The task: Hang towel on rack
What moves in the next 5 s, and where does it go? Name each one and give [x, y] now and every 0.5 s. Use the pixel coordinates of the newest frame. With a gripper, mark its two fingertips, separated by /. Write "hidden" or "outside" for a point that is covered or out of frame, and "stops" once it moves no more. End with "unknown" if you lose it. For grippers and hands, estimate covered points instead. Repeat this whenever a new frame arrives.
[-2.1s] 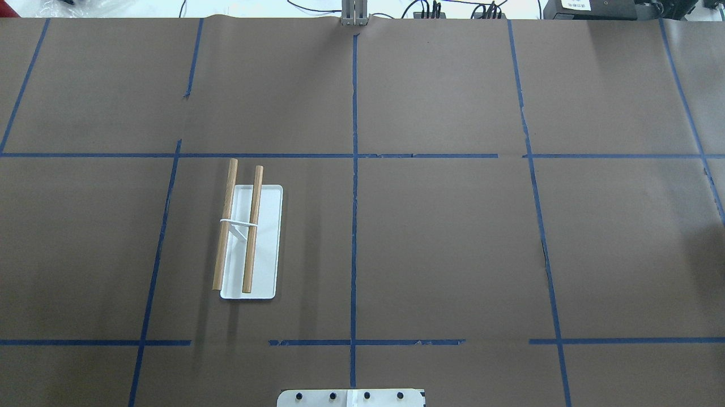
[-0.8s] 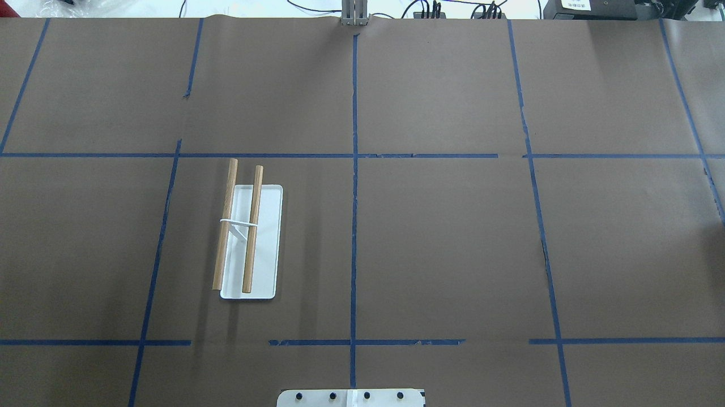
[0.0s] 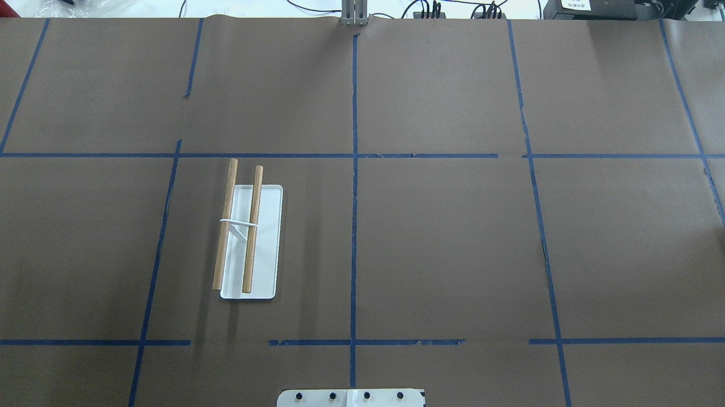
purple towel: hidden hidden [714, 104] [625, 103] [507, 101] [409, 101] [379, 106] [349, 111] stops
robot's left gripper: outside outside outside outside outside [11, 79]/[42, 64] [105, 52]/[128, 14] [223, 78]/[245, 28] [291, 95]/[315, 41] [318, 109]/[343, 60] [327, 113]/[350, 71]
robot's right gripper: outside outside outside [650, 36]/[655, 36] [516, 51]/[520, 52] [393, 101]/[397, 102] [360, 98]/[365, 99] [352, 104]/[357, 105] stops

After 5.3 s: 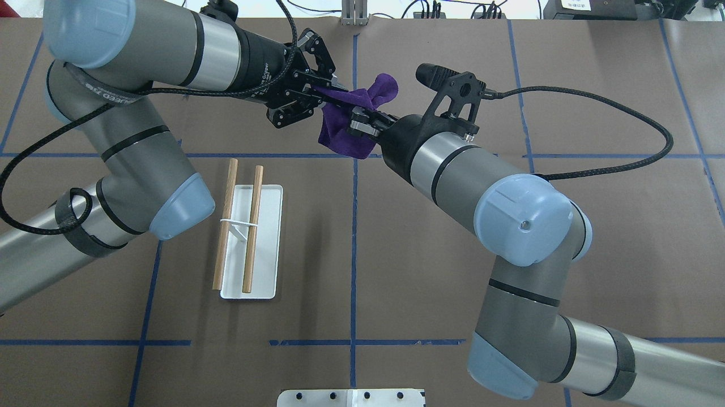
purple towel: [352, 116] [358, 119] [348, 142] [340, 150] [341, 161] [324, 180] [294, 206] [256, 207] [236, 207] [234, 205] [254, 209]
robot's left gripper: [338, 101]/[345, 88] [342, 101]/[343, 99] [343, 102]/[343, 101] [341, 101]/[341, 99] [321, 107]/[322, 106] [316, 138]/[317, 137] [276, 161]/[277, 160] [221, 172]/[222, 171] [167, 181]/[168, 180] [155, 183]/[162, 179] [132, 189]/[172, 172]
robot's right gripper: [352, 108]/[357, 109] [352, 107]/[364, 110] [346, 109]/[386, 119] [399, 137]/[442, 143] [475, 139]/[517, 141] [569, 108]/[609, 108] [610, 117]/[654, 112] [649, 130]/[695, 122] [667, 135]/[712, 129] [673, 135]/[718, 130] [692, 133]/outside

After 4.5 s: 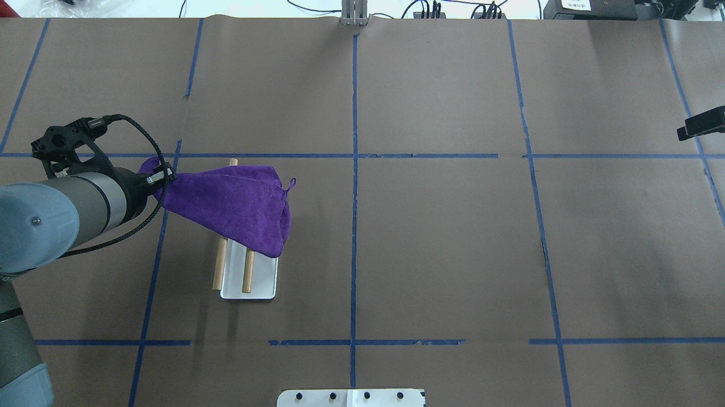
purple towel: [233, 205] [254, 209] stops
robot's left gripper: [155, 183]/[162, 180] [132, 189]/[172, 172] [103, 170]/[156, 161] [14, 108]/[73, 115] outside outside outside stops
robot's right gripper: [673, 135]/[718, 130] [691, 133]/outside outside outside outside outside outside outside outside stops

